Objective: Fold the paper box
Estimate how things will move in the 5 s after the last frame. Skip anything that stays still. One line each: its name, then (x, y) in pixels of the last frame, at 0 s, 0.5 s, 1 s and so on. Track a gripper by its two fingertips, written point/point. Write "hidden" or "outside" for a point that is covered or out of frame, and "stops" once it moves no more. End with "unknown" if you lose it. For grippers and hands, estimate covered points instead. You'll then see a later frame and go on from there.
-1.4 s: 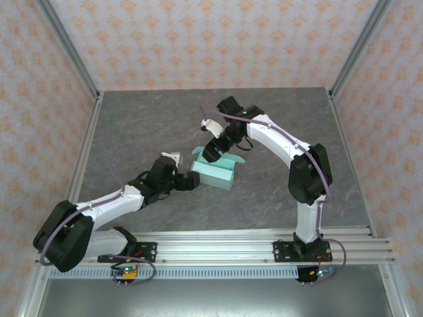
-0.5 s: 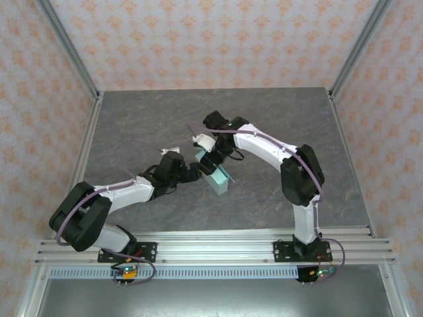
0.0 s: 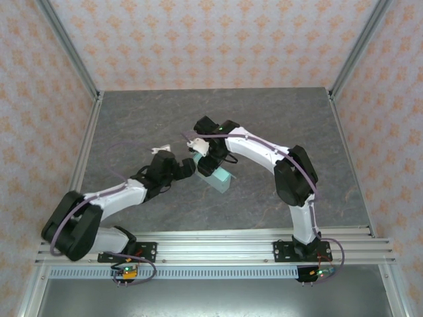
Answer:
mint green paper box: (213, 173) (218, 172) (222, 171) (226, 170) (227, 170) (227, 171) (226, 171) (227, 171) (228, 169) stops
robot's left gripper: (171, 169)/(191, 163) (179, 158)/(193, 157) (197, 157)/(207, 165) (203, 154)/(206, 157) (198, 154)/(205, 163) (199, 150)/(207, 159) (199, 144)/(206, 153) (205, 151)/(206, 152) (209, 152)/(210, 153) (209, 152)/(209, 153) (212, 155)/(212, 155)
robot's right gripper: (205, 173)/(211, 165) (215, 174)/(218, 165) (217, 172)/(221, 163) (219, 171)/(223, 162) (220, 171)/(223, 164) (221, 170)/(224, 163) (221, 172)/(224, 165) (220, 172)/(224, 165) (220, 168)/(225, 162) (220, 167)/(225, 161) (215, 164)/(224, 155)

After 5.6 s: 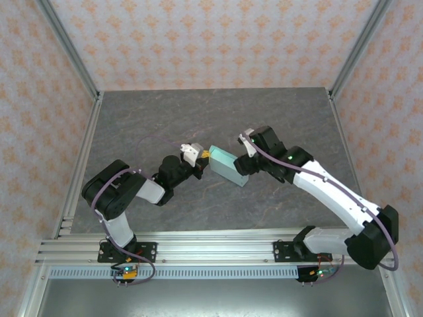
mint green paper box: (229, 166) (230, 163) (231, 162) (231, 160) (230, 159) (230, 158) (229, 156) (228, 156) (228, 155) stops
robot's left gripper: (209, 154)/(209, 154) (211, 152)/(211, 152) (211, 151)/(212, 151) (211, 150)/(211, 150) (210, 149)/(210, 149) (208, 148)/(208, 148) stops
robot's right gripper: (239, 163)/(253, 155) (247, 168)/(257, 164) (250, 167)/(255, 164) (246, 162)/(249, 161) (245, 159)/(248, 159) (243, 155)/(246, 155) (242, 154)/(244, 155) (245, 159)/(247, 159) (244, 154)/(246, 155) (244, 156)/(246, 156) (244, 156)/(249, 157)

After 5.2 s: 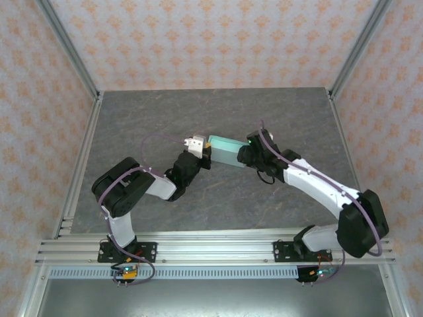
robot's left gripper: (208, 145)/(209, 145) (209, 144)/(209, 144) (209, 144)/(209, 144) (209, 144)/(209, 144) (209, 144)/(210, 144) (206, 146)/(214, 148) (200, 139)/(211, 143) stops
robot's right gripper: (243, 154)/(254, 158) (243, 142)/(253, 163) (235, 141)/(237, 163) (238, 135)/(238, 159) (233, 136)/(234, 152) (234, 139)/(235, 152) (234, 140)/(234, 151) (233, 139)/(233, 150) (233, 138)/(234, 152) (232, 137)/(235, 156) (233, 142)/(235, 157)

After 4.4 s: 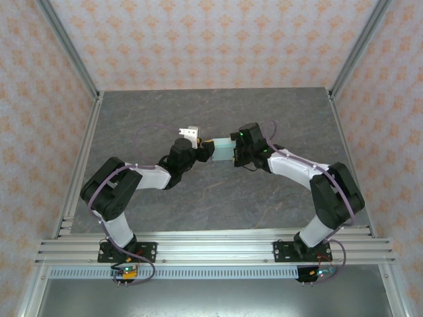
robot's left gripper: (201, 141)/(212, 142) (201, 141)/(212, 142) (200, 126)/(211, 127) (201, 139)/(211, 140) (201, 140)/(211, 140) (201, 139)/(211, 140) (201, 139)/(211, 140) (208, 151)/(218, 157) (171, 131)/(195, 140) (125, 149)/(150, 149) (124, 150)/(147, 148)
robot's right gripper: (232, 139)/(234, 156) (233, 143)/(236, 159) (232, 141)/(234, 156) (231, 139)/(234, 156) (241, 135)/(244, 153) (244, 122)/(247, 142) (248, 134)/(250, 153) (271, 133)/(272, 153) (290, 126)/(304, 144) (301, 148)/(324, 158) (289, 144)/(311, 150)

